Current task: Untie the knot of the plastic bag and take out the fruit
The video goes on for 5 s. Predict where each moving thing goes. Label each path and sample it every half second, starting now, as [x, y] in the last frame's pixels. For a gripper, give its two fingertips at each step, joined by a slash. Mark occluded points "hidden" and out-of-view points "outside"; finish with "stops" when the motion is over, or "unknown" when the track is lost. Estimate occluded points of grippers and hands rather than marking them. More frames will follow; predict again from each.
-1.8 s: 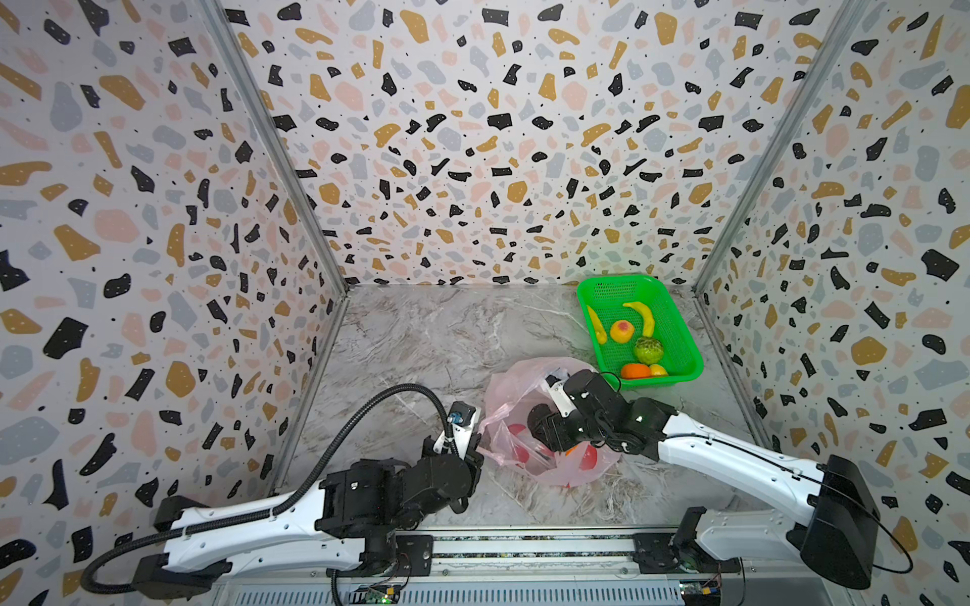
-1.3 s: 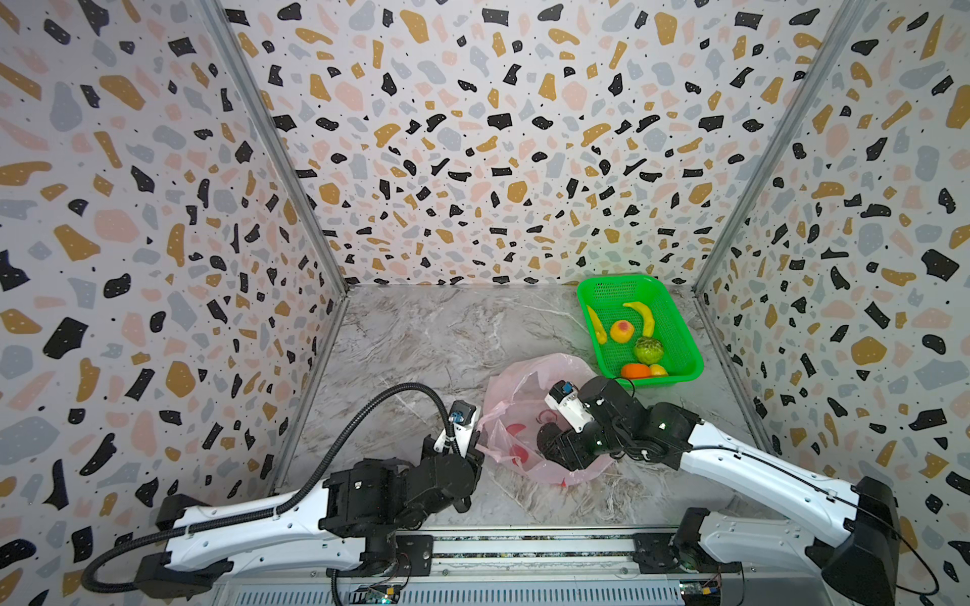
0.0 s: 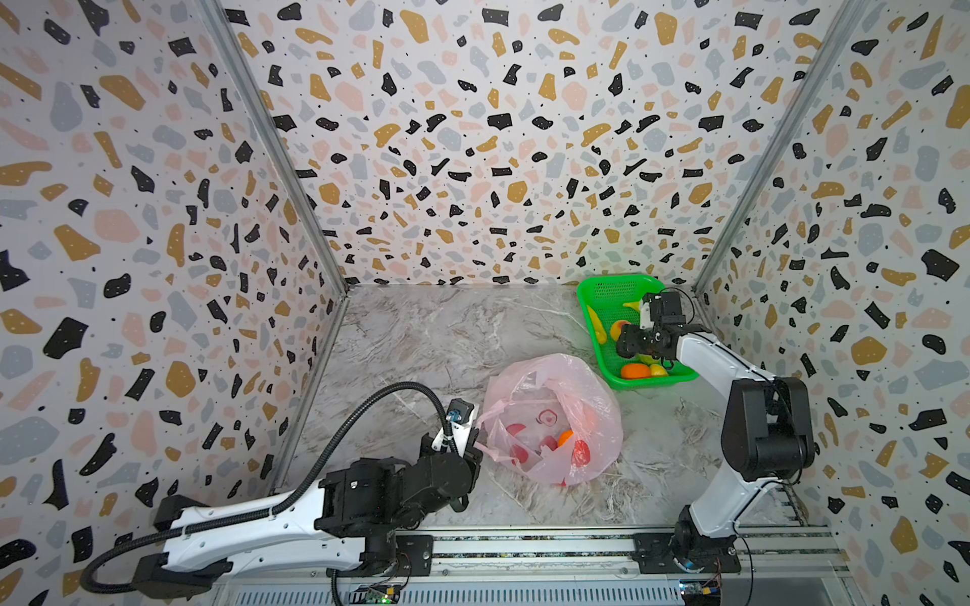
pink plastic bag: [550, 418] [550, 418] [550, 418] [549, 419] [549, 425] [551, 427] [555, 424] [561, 426] [568, 432] [575, 436] [578, 436]
yellow-red peach: [620, 329] [617, 315] [624, 308] stops
robot's left gripper: [477, 432]/[478, 432] [478, 431]/[479, 432] [479, 432]/[480, 432] [480, 432]/[481, 433] [479, 435]/[480, 435] [480, 435]/[481, 436] [480, 434]/[481, 435] [481, 435]/[482, 436] [485, 437]/[485, 437] [508, 437]/[509, 438] [505, 440]/[506, 440]
robot's right gripper: [619, 339]/[645, 342] [599, 334]/[627, 333] [544, 429]/[568, 419] [525, 446]/[555, 431] [545, 473]/[579, 457] [521, 445]/[555, 429] [541, 433]/[578, 422] [550, 443]/[585, 433] [552, 455]/[588, 442] [569, 477]/[604, 465] [566, 457]/[591, 449]

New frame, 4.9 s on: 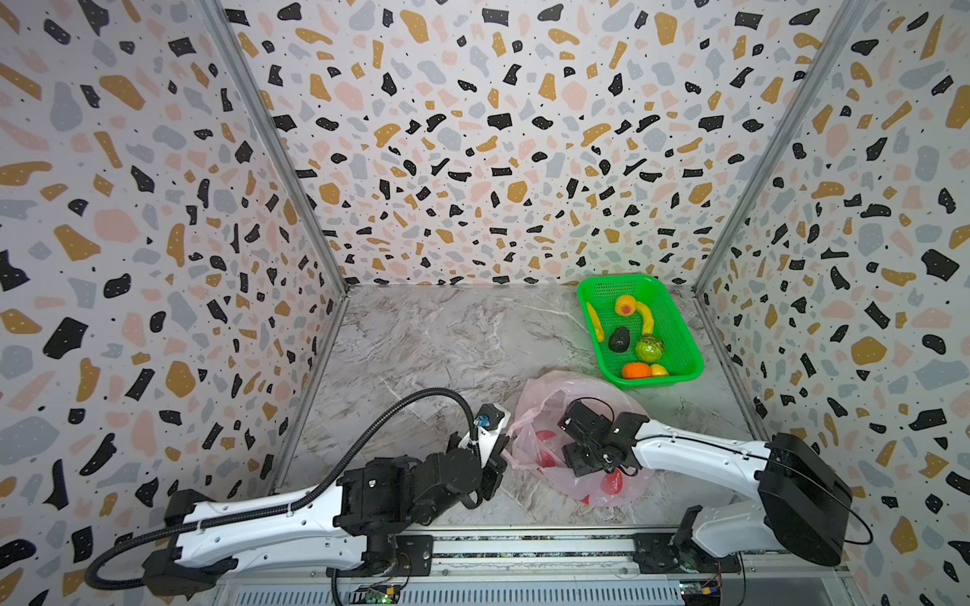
pink plastic bag: [579, 436] [575, 436] [569, 435] [558, 436] [552, 436] [552, 436] [552, 436] [552, 438] [552, 440] [543, 438] [528, 433]
orange: hidden [570, 436] [568, 435] [593, 382] [613, 355] stops
robot's left gripper: [507, 439]/[508, 440] [494, 437]/[495, 438] [483, 430]/[483, 431] [464, 423]/[465, 423] [460, 421]/[461, 421] [464, 423]/[465, 423] [459, 411]/[493, 430] [516, 399]/[540, 442] [531, 378]/[546, 419] [541, 384]/[542, 385] [510, 361]/[511, 362]
robot's right gripper: [569, 462]/[595, 454] [559, 450]/[583, 441] [550, 454]/[570, 439] [580, 374]/[603, 366] [611, 347]/[636, 349] [611, 335]/[643, 338] [615, 338]/[648, 340] [618, 348]/[652, 349] [619, 350]/[652, 350] [610, 354]/[641, 352] [567, 422]/[590, 406]

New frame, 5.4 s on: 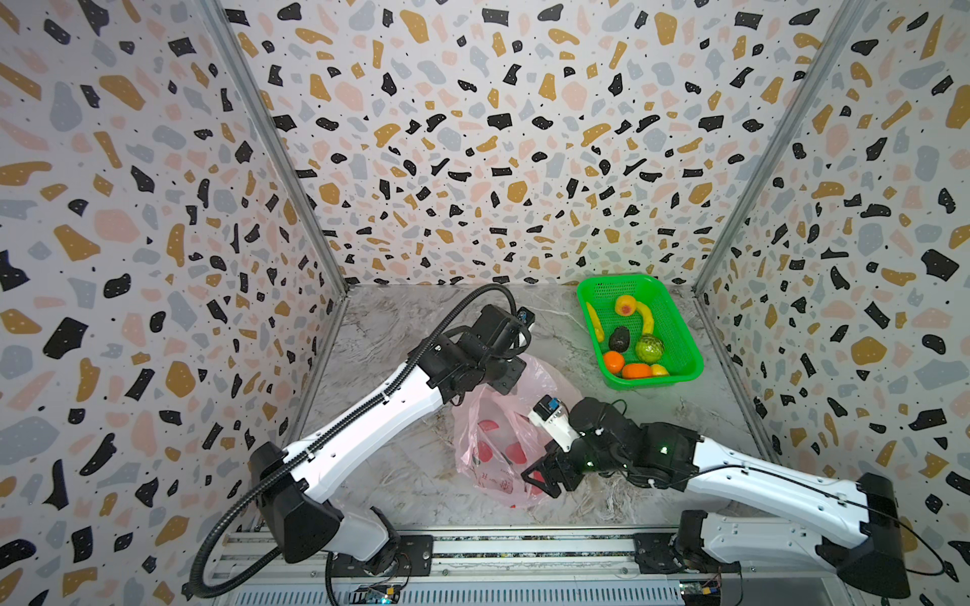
pink plastic bag: [517, 429] [520, 427] [540, 416] [543, 424] [542, 436] [549, 435] [563, 432] [566, 434] [560, 428] [554, 422] [550, 417]
robot's left gripper: [508, 362]/[509, 363] [513, 364]/[514, 365] [510, 372]/[511, 373] [525, 411]/[526, 411] [540, 399]/[541, 399] [534, 427]/[535, 428] [539, 428]/[539, 429] [548, 423]/[548, 423] [551, 434]/[551, 434] [530, 451]/[530, 451] [531, 440]/[532, 441]
robot's right gripper: [523, 474]/[546, 449] [485, 473]/[511, 448] [549, 422]/[587, 410] [546, 442]/[578, 426] [520, 453]/[548, 434] [554, 402]/[591, 398] [547, 445]/[578, 433] [534, 461]/[563, 443] [520, 430]/[552, 419] [534, 402]/[568, 400] [530, 411]/[551, 407]

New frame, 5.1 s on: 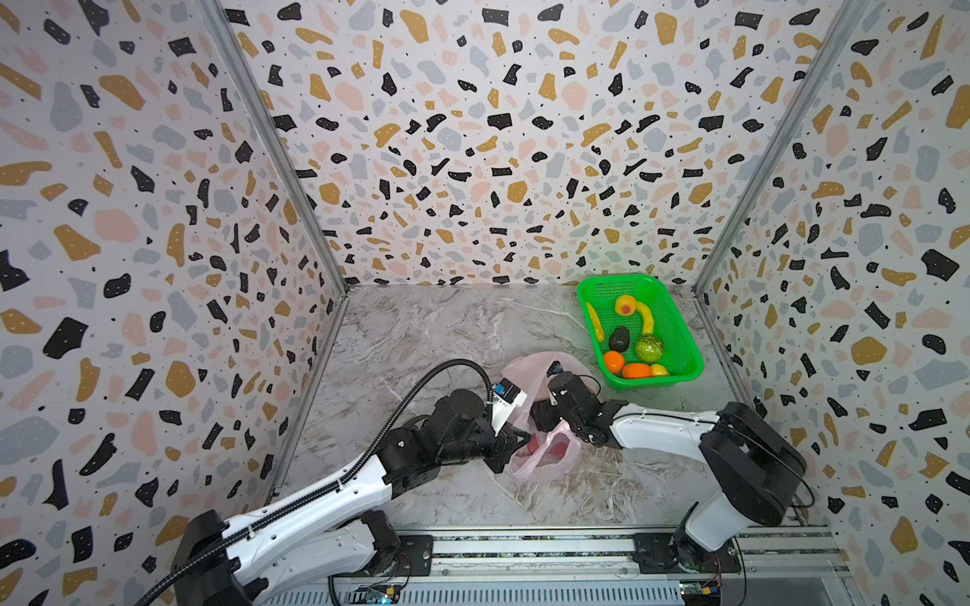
pink plastic bag: [549, 417] [544, 425] [544, 418] [545, 411] [557, 414] [564, 430] [562, 437] [557, 441] [558, 444] [557, 447] [534, 436]
pale yellow fruit: hidden [538, 400] [537, 401] hidden hidden hidden hidden hidden hidden [556, 415] [540, 421]
robot's left gripper: [530, 439]/[530, 439] [515, 436]/[516, 437] [520, 426]/[520, 427] [521, 444]/[522, 445] [515, 444]/[516, 444] [531, 444]/[535, 450] [521, 387]/[548, 414] [523, 376]/[556, 412] [538, 388]/[562, 426] [561, 399]/[561, 400] [543, 353]/[543, 354]
robot's right gripper: [531, 411]/[551, 406] [546, 434]/[563, 425] [510, 445]/[529, 433] [516, 406]/[547, 402] [557, 382]/[590, 386] [550, 415]/[582, 415] [546, 434]/[577, 428] [546, 445]/[577, 434] [546, 445]/[577, 431] [550, 452]/[580, 436] [539, 483]/[564, 456]

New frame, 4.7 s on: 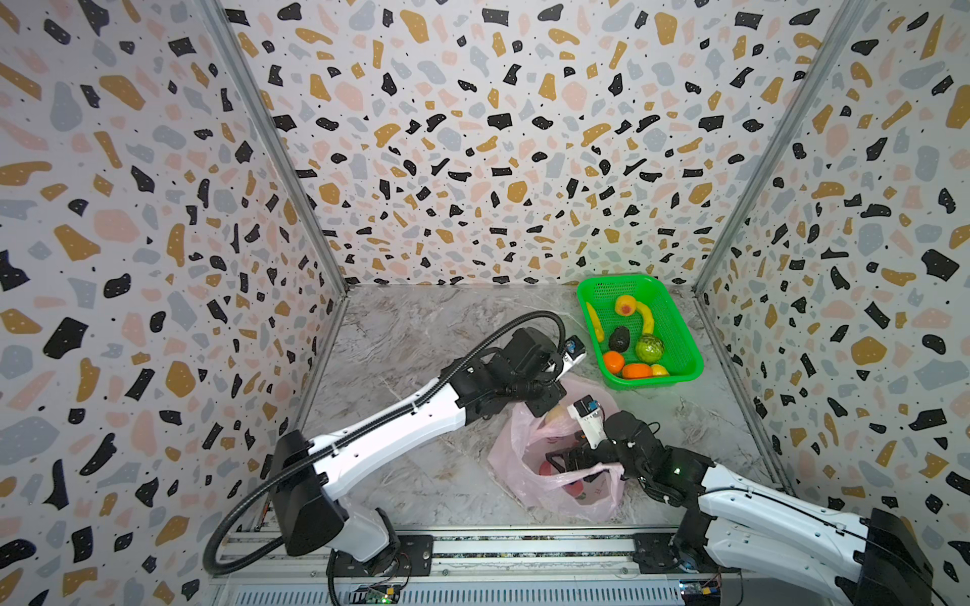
pink plastic bag: [556, 448] [523, 430] [521, 430] [515, 429] [514, 429] [515, 431] [514, 436] [515, 432] stops
orange: hidden [515, 453] [521, 458] [518, 452] [518, 456] hidden [529, 438] [555, 409] [595, 356] [608, 342] [608, 342]
pale yellow fruit: [556, 415] [532, 424] [526, 424] hidden hidden hidden [529, 423] [528, 422] [528, 417] stops
robot's left gripper: [557, 382]/[558, 383] [545, 360]/[546, 360] [536, 362]/[536, 362] [529, 370]/[530, 371] [528, 374]/[529, 374] stops
robot's right gripper: [547, 457]/[575, 437] [536, 479]/[562, 452] [510, 457]/[533, 434] [495, 455]/[522, 434] [501, 463]/[529, 442] [510, 462]/[528, 448] [520, 449]/[536, 437] [539, 433]/[554, 422] [591, 360]/[609, 359] [607, 332]/[626, 334] [605, 325]/[635, 329]

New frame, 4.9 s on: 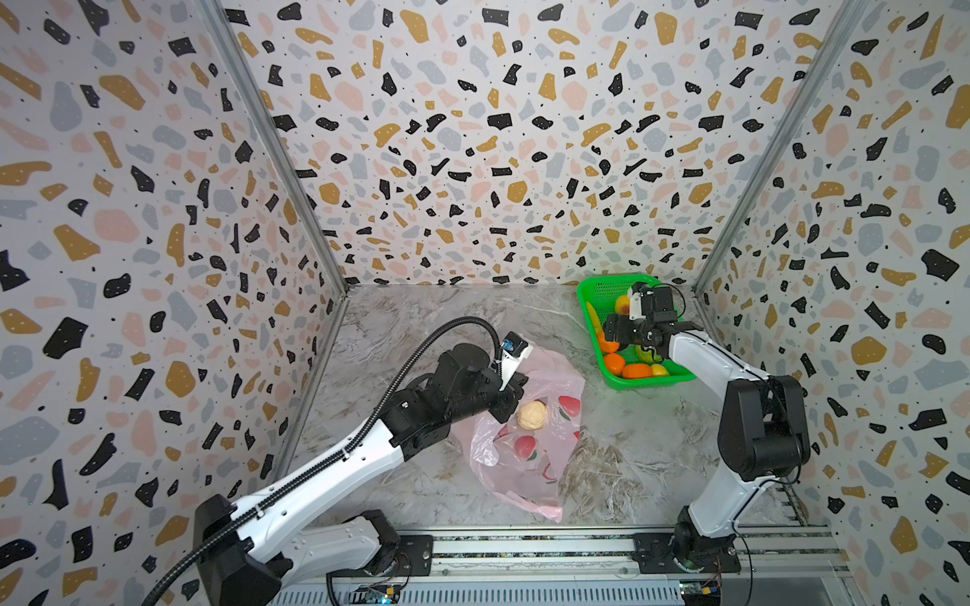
pink plastic bag: [520, 429] [520, 429] [520, 429] [520, 426] [520, 423] [520, 420] [519, 417] [518, 414] [517, 412] [512, 405] [512, 403]
robot's right gripper: [604, 326]/[634, 329] [597, 333]/[627, 333] [547, 421]/[572, 408] [515, 440]/[540, 424] [512, 426]/[542, 410] [508, 416]/[541, 402] [516, 405]/[535, 398] [522, 418]/[542, 407] [501, 414]/[531, 399] [499, 401]/[531, 390] [490, 398]/[521, 385]

